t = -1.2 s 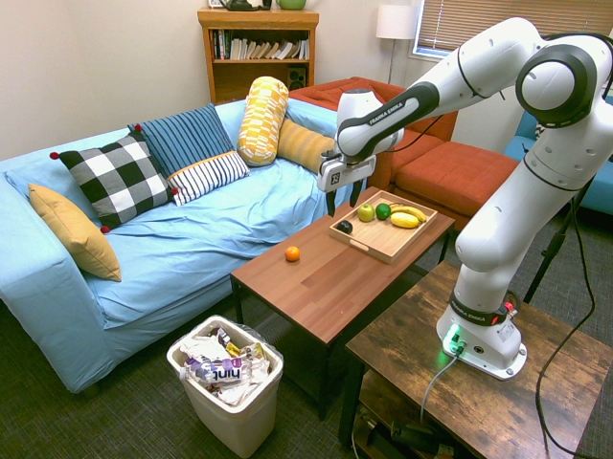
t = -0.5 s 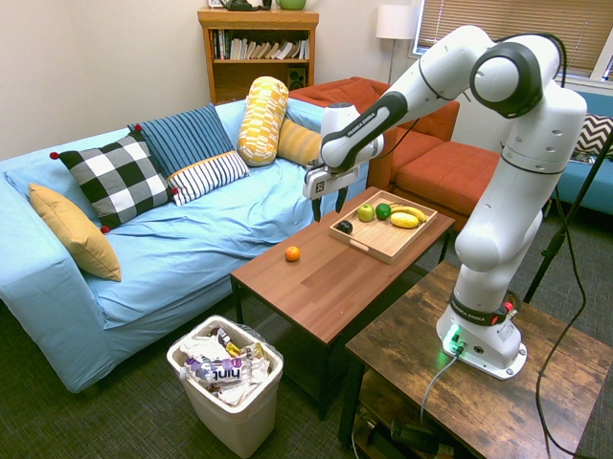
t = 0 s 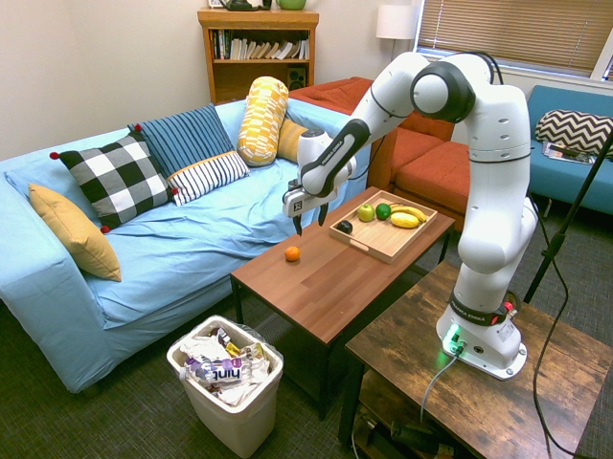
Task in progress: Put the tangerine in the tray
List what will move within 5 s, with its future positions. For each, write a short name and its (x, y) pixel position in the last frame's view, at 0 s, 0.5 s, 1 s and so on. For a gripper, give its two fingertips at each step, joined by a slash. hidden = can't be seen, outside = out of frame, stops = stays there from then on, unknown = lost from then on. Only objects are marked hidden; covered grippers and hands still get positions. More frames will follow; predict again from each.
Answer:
orange tangerine: (292, 253) (292, 253) (292, 253) (292, 253) (292, 253) (295, 234) (317, 207) (359, 203) (382, 217) (387, 232) (384, 236)
white two-finger gripper: (300, 235)/(321, 226) (288, 248)/(308, 239) (286, 257)/(306, 247) (284, 262)/(303, 252) (285, 260)/(299, 252) (288, 238)/(301, 231) (311, 211)/(323, 204) (353, 207)/(366, 201) (376, 221)/(389, 215) (380, 236)/(393, 230) (378, 240)/(391, 234)

